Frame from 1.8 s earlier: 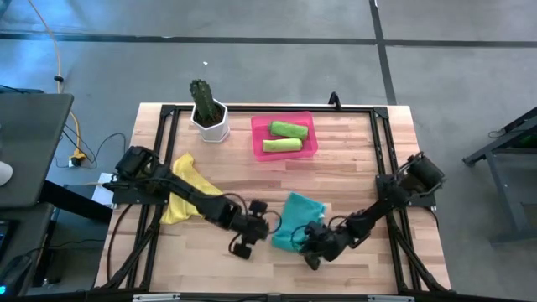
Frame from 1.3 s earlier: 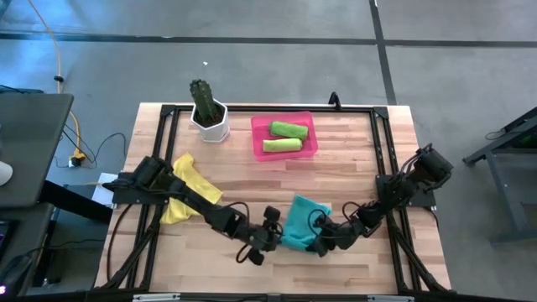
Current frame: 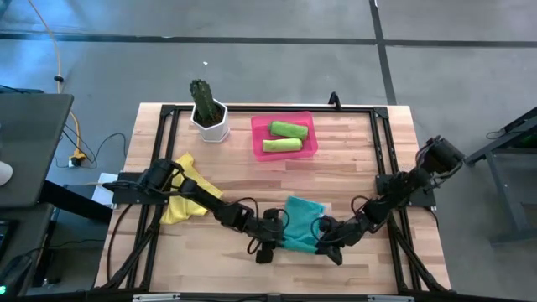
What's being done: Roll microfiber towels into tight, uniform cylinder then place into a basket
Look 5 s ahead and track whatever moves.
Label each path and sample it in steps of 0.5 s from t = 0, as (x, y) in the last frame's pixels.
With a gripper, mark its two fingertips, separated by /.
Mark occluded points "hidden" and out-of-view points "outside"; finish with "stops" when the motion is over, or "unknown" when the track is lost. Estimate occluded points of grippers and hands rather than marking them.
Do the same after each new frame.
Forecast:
robot's left gripper: (279, 244)/(278, 250) (282, 250)/(283, 254) (283, 245)/(285, 249) (283, 245)/(285, 249) (284, 252)/(283, 257) (284, 252)/(283, 259) (284, 242)/(282, 250) (288, 237)/(285, 245) (287, 241)/(286, 244) (281, 248)/(281, 249) (281, 245)/(281, 246)
robot's right gripper: (314, 254)/(314, 248) (313, 247)/(311, 240) (307, 254)/(306, 246) (305, 246)/(304, 239) (307, 244)/(307, 242) (308, 250)/(308, 249) (308, 249)/(308, 249) (307, 250)/(307, 249) (307, 250)/(307, 249) (306, 246)/(306, 240) (312, 257)/(309, 248)

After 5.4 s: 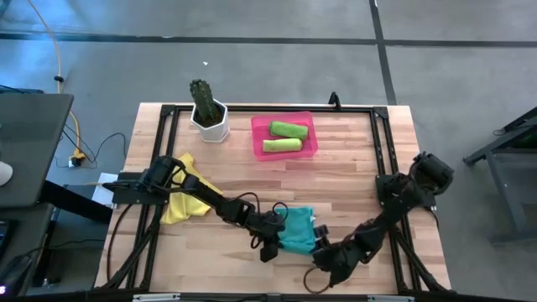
teal microfiber towel: (295, 230) (295, 230) (293, 228) (292, 227) (291, 227) (292, 228) (298, 222) (303, 219) (306, 220) (307, 221) (300, 222)
robot's left gripper: (280, 247)/(280, 247) (280, 246)/(280, 247) (280, 247)/(280, 247) (280, 246)/(280, 247) (281, 248)/(281, 249) (278, 245)/(277, 250) (274, 228)/(272, 235) (282, 228)/(280, 234) (290, 222)/(288, 228) (292, 220)/(290, 225) (283, 232)/(282, 234)
robot's right gripper: (312, 262)/(309, 254) (311, 266)/(309, 257) (306, 255)/(305, 247) (304, 244)/(303, 237) (306, 243)/(305, 238) (308, 244)/(308, 244) (308, 235)/(308, 235) stops

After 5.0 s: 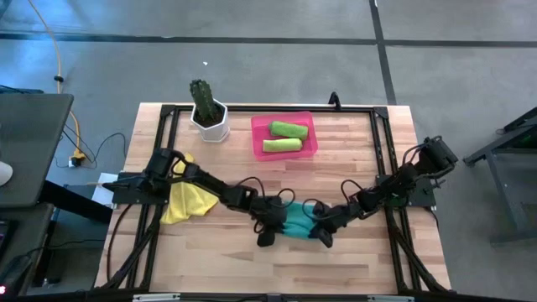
teal microfiber towel: (300, 222) (292, 228) (293, 228) (292, 227) (293, 226) (293, 226) (293, 226) (296, 231) (299, 232) (297, 232) (295, 232)
robot's left gripper: (283, 232)/(282, 234) (277, 245)/(277, 246) (277, 244)/(277, 245) (278, 242)/(279, 243) (279, 241)/(280, 242) (280, 241)/(280, 242) (282, 242)/(283, 243) (288, 242)/(287, 245) (288, 232)/(285, 239) (290, 224)/(287, 231) (286, 243)/(283, 251)
robot's right gripper: (308, 237)/(309, 235) (302, 255)/(299, 249) (305, 246)/(303, 239) (305, 254)/(304, 246) (309, 246)/(306, 235) (308, 240)/(307, 229) (309, 234)/(309, 233) (313, 241)/(313, 241) (315, 246)/(315, 246) (313, 240)/(313, 240) (308, 234)/(308, 233)

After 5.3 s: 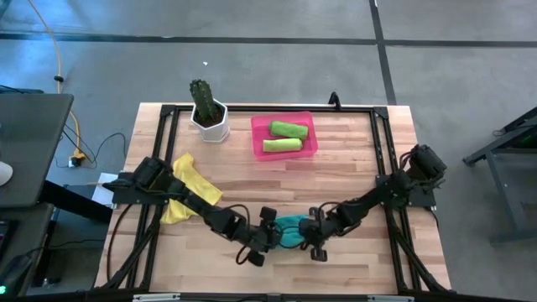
teal microfiber towel: (293, 232) (291, 232) (293, 234) (293, 234) (293, 233) (294, 233) (292, 236) (290, 239) (288, 241) stops
robot's left gripper: (282, 235)/(280, 242) (280, 240)/(279, 248) (282, 236)/(280, 244) (283, 238)/(280, 246) (283, 238)/(280, 246) (283, 238)/(281, 245) (283, 232)/(282, 240) (270, 262)/(270, 263) stops
robot's right gripper: (307, 241)/(307, 241) (307, 244)/(307, 244) (308, 248)/(308, 248) (306, 247)/(306, 247) (306, 247)/(306, 247) (304, 249)/(304, 249) (304, 250)/(304, 250) (300, 247)/(300, 245) (305, 251)/(300, 241) (305, 253)/(302, 246) (303, 264)/(300, 256)

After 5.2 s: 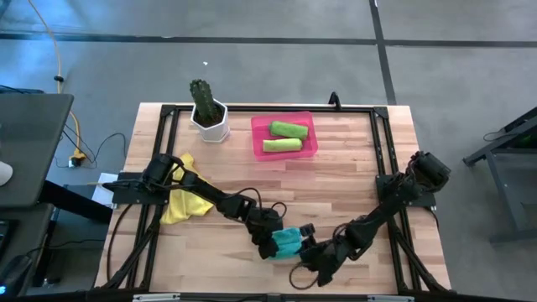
teal microfiber towel: (284, 243) (285, 243) (285, 243) (284, 242) (282, 242) (278, 241) (274, 241) (270, 240) (271, 238) stops
robot's left gripper: (270, 260)/(270, 260) (270, 260)/(270, 260) (270, 260)/(270, 260) (269, 260)/(269, 261) (269, 261)/(269, 261) (268, 262)/(268, 262) (264, 251)/(264, 253) (246, 241)/(245, 247) (253, 239)/(252, 247) (265, 239)/(265, 247) (262, 244)/(263, 252)
robot's right gripper: (298, 264)/(295, 256) (300, 275)/(296, 262) (299, 263)/(297, 253) (297, 256)/(295, 246) (293, 246)/(291, 238) (291, 244)/(290, 237) (292, 242)/(291, 241) (290, 242)/(290, 242) (287, 242)/(287, 241) (288, 238)/(288, 238) (287, 237)/(287, 235)

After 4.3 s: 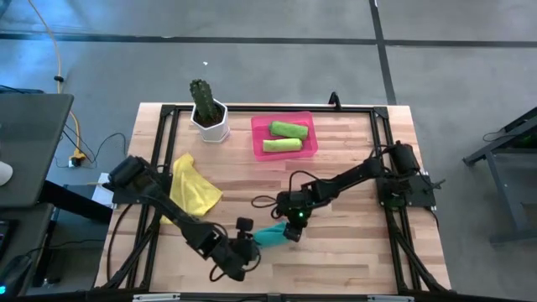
robot's left gripper: (262, 244)/(260, 252) (263, 243)/(263, 252) (260, 247)/(261, 254) (260, 247)/(261, 252) (262, 246)/(263, 252) (263, 247)/(264, 253) (263, 247)/(264, 253) (263, 247)/(264, 253) (263, 250)/(263, 256) (263, 260)/(263, 266) (257, 248)/(257, 256)

